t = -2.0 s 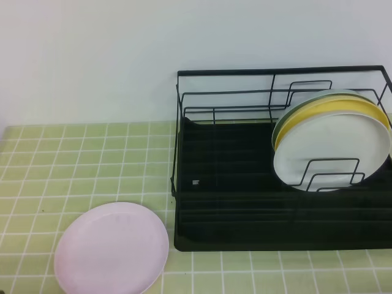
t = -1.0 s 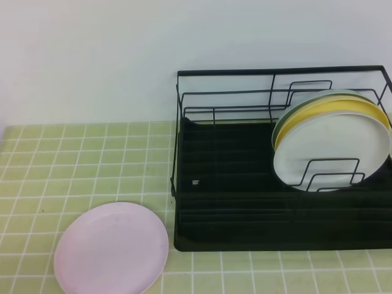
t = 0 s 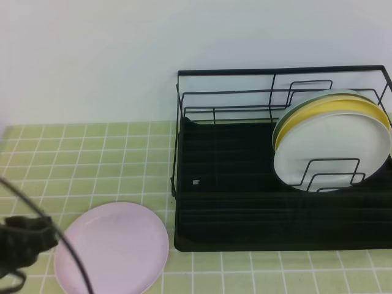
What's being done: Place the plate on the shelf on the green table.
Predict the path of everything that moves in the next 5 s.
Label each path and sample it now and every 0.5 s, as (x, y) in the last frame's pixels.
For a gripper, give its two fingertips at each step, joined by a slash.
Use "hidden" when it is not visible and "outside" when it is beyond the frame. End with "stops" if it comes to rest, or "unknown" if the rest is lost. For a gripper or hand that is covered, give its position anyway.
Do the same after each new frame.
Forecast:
pink plate: (111, 250) (111, 250) (111, 250) (112, 250) (114, 244) (101, 196) (138, 159) (229, 167) (302, 177) (346, 154) (390, 130)
left gripper: (56, 241)/(49, 223) (65, 212)/(66, 192) (71, 230)/(57, 221) (77, 242)/(61, 237) (70, 250)/(62, 244) (51, 198)/(46, 194) (78, 154)/(75, 150) (156, 145)/(156, 141) (206, 161)/(215, 155) (215, 170)/(240, 160) (223, 178)/(265, 165)

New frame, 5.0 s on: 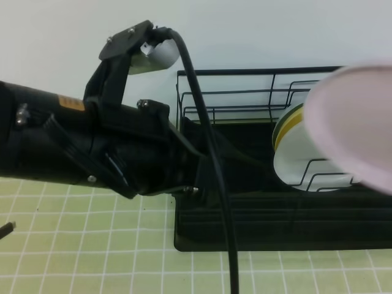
pink plate: (390, 130) (379, 121) (358, 127) (348, 133) (340, 151) (335, 160) (333, 165) stops
left gripper: (223, 178)/(265, 165) (209, 200)/(233, 186) (199, 218)/(214, 196) (198, 219)/(213, 197) (198, 218)/(213, 197) (197, 219)/(212, 197) (193, 235)/(209, 211) (187, 273)/(203, 245) (151, 260)/(164, 210) (143, 253)/(154, 197) (103, 252)/(116, 182)
right gripper: outside outside (381, 100)/(387, 91) (367, 107)/(372, 92) (356, 122)/(362, 111) (355, 117)/(364, 100) (355, 115)/(365, 93) outside outside outside outside

